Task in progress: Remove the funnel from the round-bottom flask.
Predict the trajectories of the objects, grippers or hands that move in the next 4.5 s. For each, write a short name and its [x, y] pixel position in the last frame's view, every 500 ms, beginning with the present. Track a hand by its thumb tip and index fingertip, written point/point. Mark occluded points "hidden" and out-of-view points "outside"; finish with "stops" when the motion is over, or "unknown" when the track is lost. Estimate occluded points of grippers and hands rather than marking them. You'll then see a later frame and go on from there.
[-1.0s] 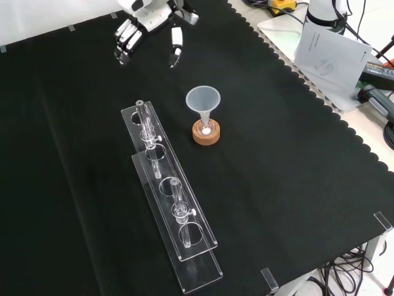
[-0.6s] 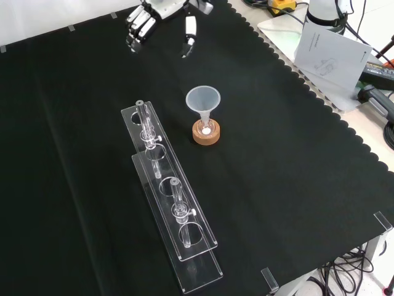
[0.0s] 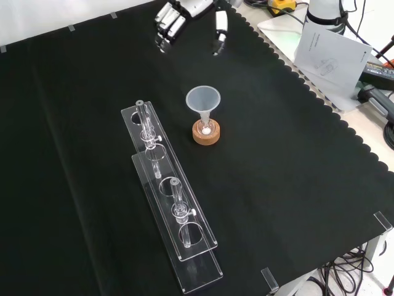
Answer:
white five-fingered robot hand: [215, 54]/[164, 51] [237, 64]/[180, 66] [236, 78]/[180, 81] [239, 90]/[185, 94] [243, 97]/[188, 102] [235, 100]/[182, 105] [233, 104]/[179, 110] [231, 106]/[179, 112] [229, 108]/[182, 114] [227, 106]/[184, 108]

